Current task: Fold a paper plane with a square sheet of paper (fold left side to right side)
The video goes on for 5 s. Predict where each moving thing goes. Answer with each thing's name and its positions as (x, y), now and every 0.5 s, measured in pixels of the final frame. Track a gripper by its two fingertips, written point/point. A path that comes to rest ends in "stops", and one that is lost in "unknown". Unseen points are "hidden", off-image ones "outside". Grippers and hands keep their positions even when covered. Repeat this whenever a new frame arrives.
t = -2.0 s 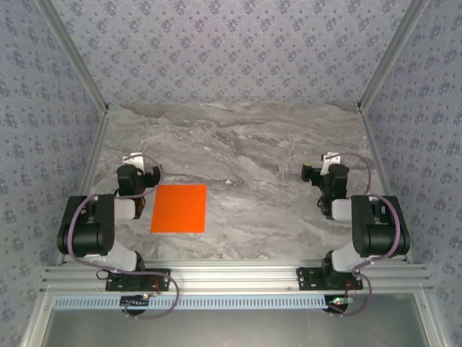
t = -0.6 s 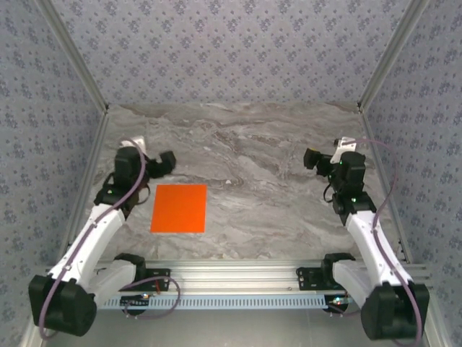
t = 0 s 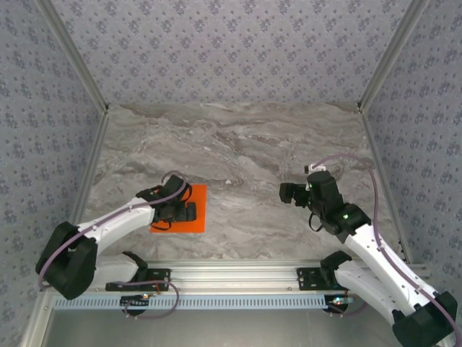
orange paper sheet: (179, 208) (179, 208) (183, 207) (202, 200) (219, 195) (226, 193) (226, 193) (226, 193) (226, 192) (224, 190) (222, 189)
robot's left gripper: (164, 215)/(189, 213) (171, 207)/(195, 205) (172, 207)/(197, 206) (191, 199)/(215, 199) (219, 192)/(242, 191) (197, 190)/(218, 183) (203, 202)/(220, 194) (205, 206)/(222, 198) (206, 205)/(222, 199) (206, 207)/(222, 201) (185, 195)/(199, 185)
robot's right gripper: (284, 186)/(311, 187) (285, 188)/(311, 188) (284, 189)/(311, 189) (284, 190)/(311, 189) (283, 191)/(310, 191) (260, 184)/(285, 186) (242, 174)/(265, 176) (235, 179)/(258, 180) (223, 186)/(246, 184) (222, 190)/(236, 188) (226, 191)/(231, 191)

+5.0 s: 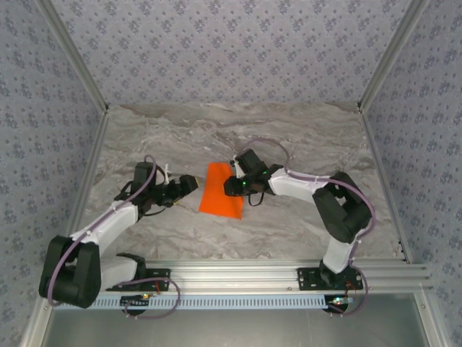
orange paper sheet: (222, 189) (245, 166) (240, 170) (231, 181) (233, 192) (230, 204) (229, 208) (232, 207) (235, 206) stops
robot's left gripper: (185, 195)/(198, 185) (186, 180)/(194, 175) (204, 168)/(208, 178) (215, 176)/(216, 178) (216, 189)/(216, 189) (213, 209)/(213, 209) (213, 205)/(214, 205) (214, 202)/(222, 200) (223, 201)/(232, 198) (227, 202)/(234, 200) (228, 202)/(233, 200)
robot's right gripper: (226, 191)/(231, 190) (242, 169)/(245, 168) (242, 177)/(243, 174) (240, 184)/(241, 181) (255, 180)/(272, 171) (254, 195)/(261, 195) (247, 207)/(250, 207) (245, 208)/(248, 208) (244, 206)/(249, 206) (241, 192)/(248, 194) (234, 199)/(239, 201)

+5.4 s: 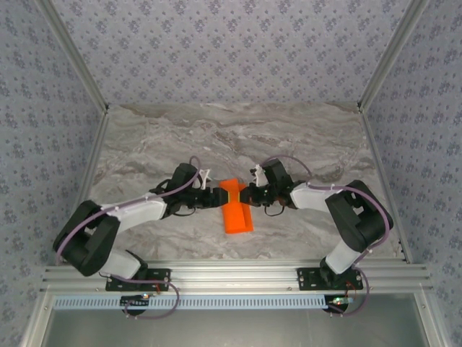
robot's right gripper: (238, 200)/(238, 200) (245, 203)/(246, 203) (246, 203)/(248, 203) (252, 194)/(261, 196) (260, 196)/(273, 197) (260, 196)/(273, 198) (260, 196)/(273, 198) (259, 196)/(267, 198) (245, 206)/(245, 206) stops

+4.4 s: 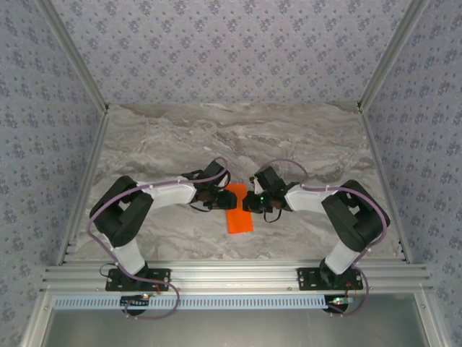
robot's left gripper: (223, 206)/(233, 206) (219, 204)/(232, 204) (229, 197)/(237, 196) (229, 206)/(236, 205) (223, 208)/(229, 207) (224, 201)/(229, 201) (228, 201)/(232, 200) (219, 193)/(223, 192) (218, 195)/(223, 194) (224, 193)/(228, 192) (223, 192)/(228, 190)

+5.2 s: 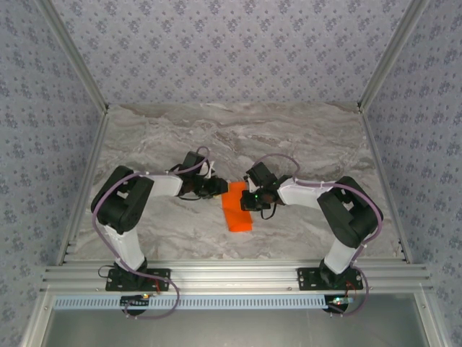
robot's left gripper: (223, 191)/(227, 190) (223, 191)/(227, 188) (216, 171)/(220, 169) (208, 167)/(213, 166) (231, 194)/(235, 193) (235, 197)/(239, 196) (235, 197)/(239, 196) (232, 198)/(237, 198) (235, 200)/(240, 199) (236, 207)/(240, 207) (236, 215)/(240, 216)
robot's right gripper: (244, 208)/(244, 208) (244, 208)/(244, 208) (244, 208)/(244, 208) (246, 208)/(246, 208) (247, 209)/(247, 209) (248, 207)/(248, 207) (245, 186)/(245, 186) (245, 191)/(245, 191) stops

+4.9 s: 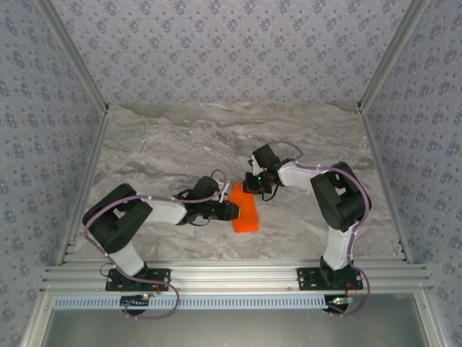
robot's left gripper: (235, 213)/(239, 213) (239, 222)/(243, 224) (236, 222)/(241, 224) (240, 215)/(245, 216) (245, 219)/(249, 221) (248, 227)/(253, 229) (248, 234)/(253, 236) (241, 238)/(246, 240) (218, 205)/(223, 205) (224, 203)/(230, 203) (233, 201)/(244, 205)
robot's right gripper: (244, 192)/(244, 192) (244, 192)/(244, 192) (244, 192)/(244, 192) (244, 192)/(244, 192) (244, 192)/(244, 192) (244, 192)/(244, 192) (244, 192)/(244, 192) (243, 192)/(243, 192) (256, 191)/(257, 192) (263, 200)/(272, 203) (256, 205)/(264, 210)

